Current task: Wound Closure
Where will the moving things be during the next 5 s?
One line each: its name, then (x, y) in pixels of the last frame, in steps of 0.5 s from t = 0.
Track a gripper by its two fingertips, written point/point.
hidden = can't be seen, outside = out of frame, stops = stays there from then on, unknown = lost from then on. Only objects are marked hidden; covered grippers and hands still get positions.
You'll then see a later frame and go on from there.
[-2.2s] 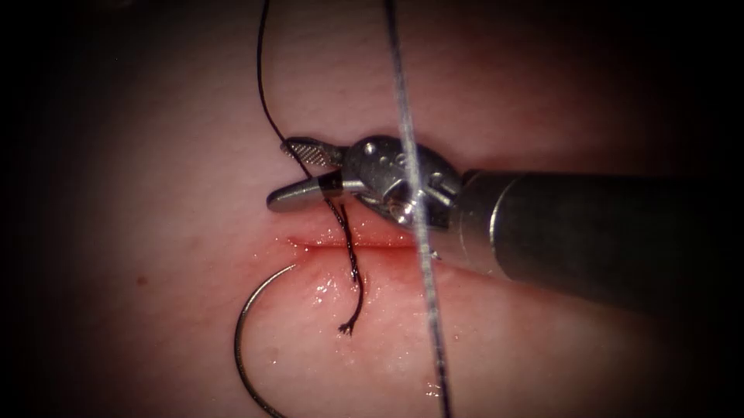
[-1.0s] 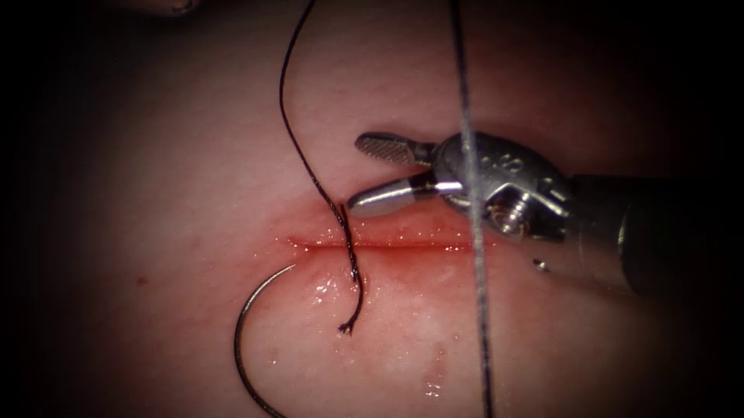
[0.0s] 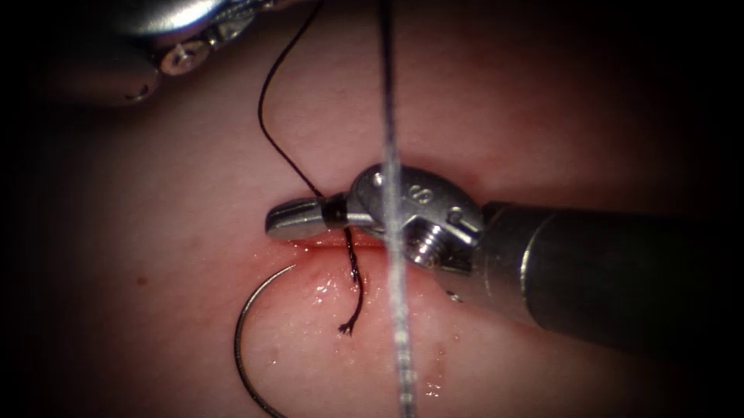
black suture thread: (339, 200) (301, 229) (285, 263) (292, 254) (303, 246) (307, 248) (305, 250) (310, 255) (306, 261) (299, 268) (293, 274)
left gripper: outside (333, 58)/(333, 78) (304, 157)/(304, 178) (294, 220)/(294, 239) (297, 198)/(297, 215) (305, 174)/(305, 190) (314, 160)/(314, 176) (325, 143)/(324, 158) (321, 147)/(320, 163) (314, 152)/(312, 168) (304, 157)/(302, 173)
right gripper: (266, 218)/(267, 232) (205, 177)/(205, 191) (207, 118)/(205, 132) (212, 93)/(210, 107) (253, 97)/(252, 111) (281, 120)/(280, 133) (291, 153)/(292, 165) (294, 221)/(302, 235) (296, 252)/(333, 279) (292, 284)/(357, 323) (289, 323)/(354, 356)

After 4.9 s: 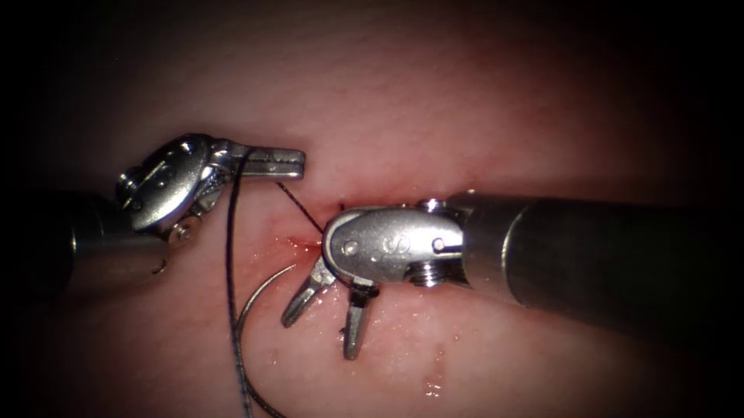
black suture thread: (293, 274) (295, 274) (289, 276) (284, 278) (291, 283) (306, 291) (323, 295) (333, 291) (341, 284) (338, 279) (341, 272)
left gripper: (305, 157)/(302, 173) (303, 160)/(301, 175) (300, 167)/(298, 182) (296, 173)/(294, 188) (290, 236)/(288, 252) (284, 337)/(279, 356) (292, 413)/(286, 416) outside outside outside outside
right gripper: (285, 325)/(350, 359) (306, 313)/(370, 347) (314, 315)/(356, 338) (322, 316)/(343, 329) (328, 290)/(340, 299) (332, 246)/(344, 255) (330, 226)/(342, 235) (322, 212)/(333, 221) (325, 189)/(332, 201) (322, 178)/(328, 189) (325, 151)/(330, 163)

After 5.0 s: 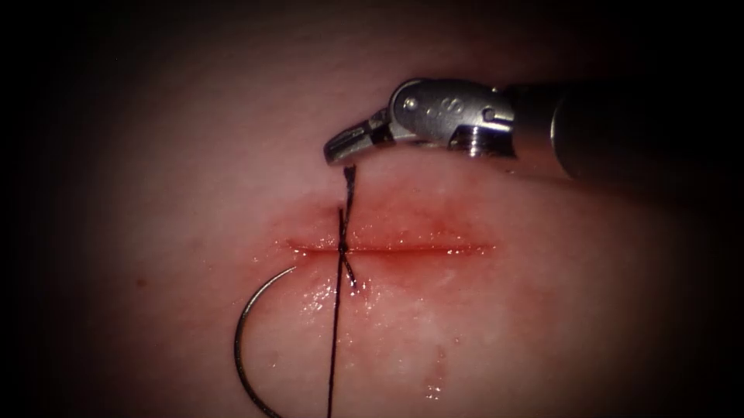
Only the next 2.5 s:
black suture thread: (341, 272) (345, 272) (355, 274) (353, 290) (349, 294) (346, 293)
left gripper: outside outside outside (341, 410)/(335, 416) (333, 343)/(328, 362) (329, 305)/(325, 325)
right gripper: (325, 151)/(330, 163) (303, 143)/(308, 156) (302, 104)/(316, 170) (317, 107)/(331, 174) (339, 116)/(348, 187) (341, 126)/(347, 198)

